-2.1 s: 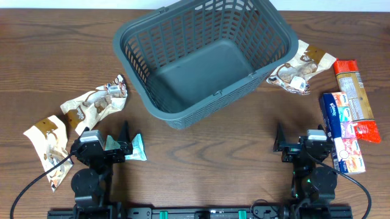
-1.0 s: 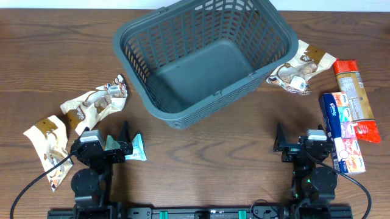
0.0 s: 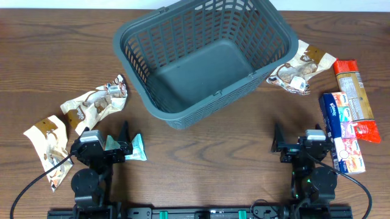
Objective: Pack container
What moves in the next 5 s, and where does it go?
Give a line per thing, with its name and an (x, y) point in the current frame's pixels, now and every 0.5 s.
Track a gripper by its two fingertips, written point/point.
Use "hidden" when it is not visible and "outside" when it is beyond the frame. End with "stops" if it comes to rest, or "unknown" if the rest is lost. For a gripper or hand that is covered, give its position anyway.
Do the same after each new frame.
robot's left gripper: (90, 128)/(123, 126) (103, 126)/(135, 129) (100, 130)/(137, 143) (105, 132)/(145, 162) (120, 155)/(152, 171) (125, 149)/(153, 152) (126, 152)/(153, 153) (120, 152)/(149, 151) (133, 157)/(144, 156) (138, 150)/(139, 150) (163, 139)/(164, 139)
robot's right gripper: (278, 125)/(311, 125) (261, 135)/(291, 124) (295, 107)/(340, 96) (276, 116)/(311, 103) (305, 83)/(348, 82) (300, 69)/(342, 62) (324, 61)/(376, 58) (323, 38)/(375, 32) (310, 14)/(332, 9) (312, 5)/(312, 5) (286, 14)/(286, 14)

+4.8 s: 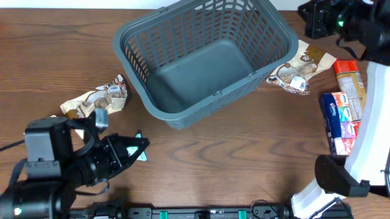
grey plastic basket: (205, 62) (205, 62) (205, 62) (205, 62) (205, 62) (205, 61) (207, 59) (209, 57) (212, 56) stops
robot's left gripper: (146, 145)/(147, 144) (191, 147)/(191, 147) (203, 144)/(204, 144) (198, 138)/(198, 138) (199, 137)/(200, 137) (197, 134)/(197, 134) (199, 130)/(200, 130) (191, 121)/(192, 121) (182, 115)/(182, 115) (170, 107)/(170, 107) (169, 107)/(170, 107)
robot's right gripper: (298, 10)/(298, 10) (281, 19)/(281, 19) (279, 20)/(279, 20) (264, 34)/(264, 34) (262, 48)/(262, 48) (258, 59)/(258, 59) (258, 61)/(258, 61) (258, 64)/(258, 64) (262, 71)/(262, 71) (263, 74)/(263, 74) (272, 71)/(272, 71)

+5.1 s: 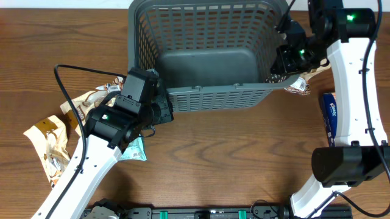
grey plastic basket: (213, 54) (218, 53) (221, 52) (223, 51) stops
robot's left gripper: (169, 107)/(170, 107) (170, 105)/(170, 105) (172, 101)/(172, 101) (173, 98)/(174, 98) (174, 95)/(175, 95) (174, 95)/(175, 95) (174, 94)/(174, 94) (173, 94)/(174, 94) (165, 94)/(180, 93) (156, 97)/(187, 95) (133, 111)/(167, 110)
robot's right gripper: (274, 70)/(274, 70) (281, 67)/(281, 67) (285, 63)/(285, 63) (287, 61)/(287, 61) (287, 60)/(287, 60) (286, 59)/(286, 59) (301, 41)/(301, 41) (321, 54)/(321, 54) (299, 89)/(314, 90) (290, 91)/(326, 94) (301, 90)/(340, 95)

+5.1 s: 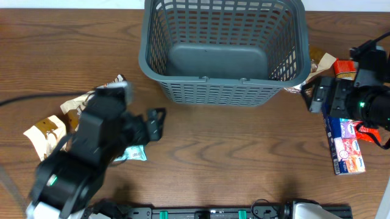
robot's left gripper: (126, 115)/(161, 114) (95, 136)/(134, 133) (94, 141)/(132, 136) (93, 143)/(131, 136) (90, 148)/(128, 140) (90, 151)/(127, 141) stops
robot's right gripper: (307, 90)/(348, 96) (360, 58)/outside (358, 51)/(386, 75) (343, 46)/(362, 73) (313, 45)/(331, 70) (311, 51)/(329, 74) (302, 65)/(319, 87) (297, 69)/(314, 90) (289, 74)/(307, 94) (288, 75)/(306, 95) (295, 84)/(297, 86)

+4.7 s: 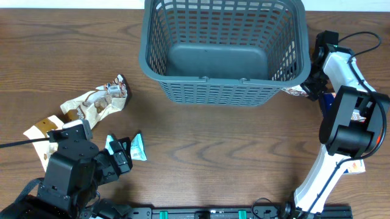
cream and brown pouch: (300, 69) (299, 67) (320, 53) (341, 28) (326, 11) (273, 17) (235, 27) (233, 33) (230, 45) (227, 57) (224, 68)
robot's left gripper: (89, 153)/(127, 143) (89, 153)/(127, 143) (89, 154)/(126, 144) (82, 156)/(121, 145) stops
robot's right gripper: (288, 76)/(306, 95) (295, 83)/(298, 86) (314, 81)/(317, 86) (338, 38)/(341, 43) outside (276, 14)/(281, 15) (246, 42)/(251, 42) (249, 52)/(255, 51) (239, 63)/(266, 60) (236, 50)/(264, 46) (297, 9)/(339, 7)

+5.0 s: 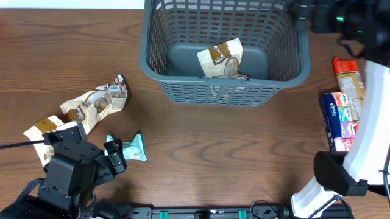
blue multicolour tissue pack: (342, 133) (342, 133) (342, 133) (342, 133) (342, 133) (342, 133) (342, 133) (342, 133) (340, 133) (343, 119) (354, 87)
robot's right gripper: (297, 9)/(339, 7) (358, 41)/outside (365, 57)/outside (341, 83)/(377, 81) (348, 103)/(383, 99) (323, 136)/(353, 136) (327, 135)/(356, 135) (328, 131)/(357, 133) (321, 139)/(349, 142) (316, 133)/(341, 137) (330, 124)/(333, 124)

